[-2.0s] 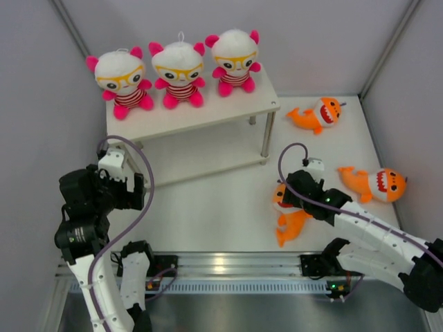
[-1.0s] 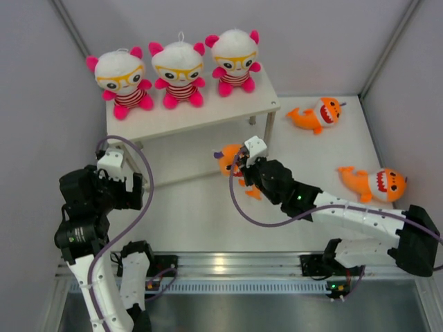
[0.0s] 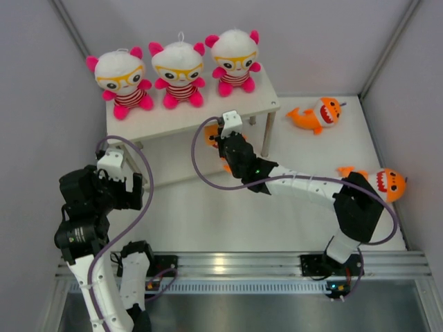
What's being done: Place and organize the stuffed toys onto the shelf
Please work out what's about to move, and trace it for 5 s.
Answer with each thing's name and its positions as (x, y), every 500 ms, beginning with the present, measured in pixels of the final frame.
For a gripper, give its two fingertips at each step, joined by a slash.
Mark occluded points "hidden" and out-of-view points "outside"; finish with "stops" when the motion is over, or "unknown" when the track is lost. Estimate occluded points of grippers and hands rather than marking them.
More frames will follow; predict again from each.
orange shark plush: (222, 142) (224, 142) (227, 144) (231, 146) (212, 162) (181, 174) (173, 173) (172, 169) (173, 167) (195, 170) (233, 150)
robot's left gripper: (113, 184)/(142, 189) (113, 184)/(142, 190) (114, 186)/(143, 191) (114, 186)/(143, 192) (134, 179)/(159, 192) (150, 171)/(170, 191) (158, 177)/(159, 178) (154, 170)/(155, 171) (155, 171)/(157, 172) (138, 164)/(162, 176) (128, 165)/(155, 174)
robot's right gripper: (223, 134)/(223, 134) (222, 133)/(226, 132) (223, 130)/(229, 130) (231, 134)/(231, 134) (215, 159)/(215, 159) (179, 177)/(179, 176) (172, 192)/(187, 167) (193, 202)/(210, 183) (191, 178)/(197, 173) (214, 183)/(214, 183) (242, 173)/(242, 173)

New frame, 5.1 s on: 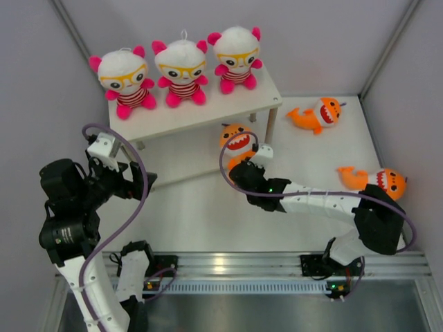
orange shark plush: (239, 147) (234, 137) (231, 136) (233, 134) stops
orange shark plush: (374, 184) (374, 184) (374, 184) (374, 184) (374, 184) (374, 184) (374, 184) (375, 184) (375, 184) (373, 179) (356, 169)
robot's left gripper: (128, 165)/(155, 174) (128, 165)/(155, 174) (128, 165)/(155, 175) (128, 165)/(155, 175) (128, 165)/(155, 175) (122, 169)/(151, 178) (123, 172)/(152, 180) stops
robot's right gripper: (242, 170)/(242, 170) (239, 156)/(239, 156) (236, 152)/(238, 152) (234, 152)/(242, 155) (234, 147)/(254, 155) (240, 180)/(262, 181) (329, 172)/(345, 191) (345, 170)/(350, 191) (347, 181)/(348, 182) (347, 177)/(347, 177) (332, 171)/(332, 171)

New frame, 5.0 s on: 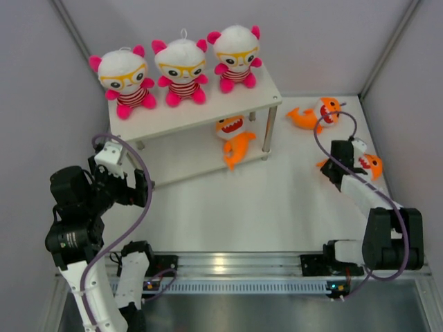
orange shark plush: (354, 168) (310, 156) (303, 155) (296, 154) (297, 155) (293, 161) (272, 184) (236, 193) (195, 170) (160, 162) (160, 157)
robot's left gripper: (125, 173)/(153, 182) (126, 173)/(153, 182) (125, 173)/(153, 182) (125, 173)/(153, 182) (125, 172)/(153, 181) (125, 172)/(153, 181) (123, 172)/(151, 181) (106, 186)/(138, 192) (101, 189)/(134, 194) stops
robot's right gripper: (328, 169)/(328, 169) (300, 191)/(303, 192) (295, 186)/(309, 189) (293, 176)/(311, 179) (294, 176)/(311, 179) (306, 178)/(306, 178) (280, 209)/(280, 209) (250, 213)/(250, 213) (196, 185)/(196, 185) (168, 183)/(168, 183) (169, 177)/(169, 177)

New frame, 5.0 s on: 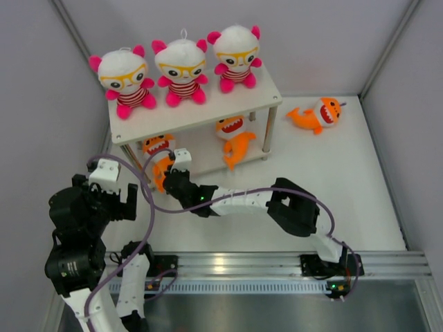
orange shark plush: (318, 115) (318, 115) (318, 115) (318, 115) (318, 115) (318, 115) (318, 115) (317, 113) (317, 115) (318, 135) (299, 155)
robot's left gripper: (101, 189)/(134, 195) (101, 190)/(134, 196) (102, 190)/(135, 196) (100, 190)/(134, 196) (88, 207)/(123, 209) (81, 215)/(114, 214) (83, 212)/(116, 211) (88, 209)/(121, 208) (89, 208)/(122, 207) (91, 204)/(124, 204) (94, 201)/(126, 202)
robot's right gripper: (169, 176)/(169, 176) (169, 175)/(177, 173) (169, 175)/(186, 171) (216, 203)/(232, 196) (296, 180)/(312, 187) (311, 128)/(321, 141) (295, 111)/(302, 126) (295, 116)/(300, 131) (300, 127)/(300, 127) (305, 155)/(305, 155) (292, 179)/(292, 179)

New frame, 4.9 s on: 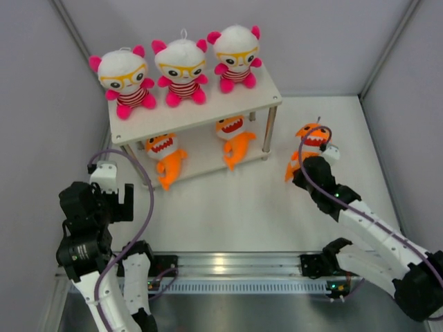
orange shark plush: (309, 149) (234, 191) (205, 176) (211, 154) (205, 146) (202, 146) (199, 146) (198, 146) (201, 146) stops
robot's left gripper: (94, 201)/(127, 202) (93, 201)/(126, 202) (93, 201)/(126, 202) (94, 202)/(127, 202) (94, 202)/(127, 203) (95, 203)/(128, 204) (95, 203)/(127, 204) (95, 203)/(127, 204) (96, 206)/(128, 206) (93, 224)/(123, 222) (96, 229)/(125, 227)
robot's right gripper: (297, 173)/(297, 173) (252, 213)/(252, 213) (219, 199)/(219, 199) (212, 178)/(212, 178) (207, 167)/(207, 167) (204, 170)/(204, 170) (201, 168)/(201, 168) (198, 168)/(207, 167) (204, 166)/(219, 162) (248, 189)/(266, 186) (311, 173)/(331, 182)

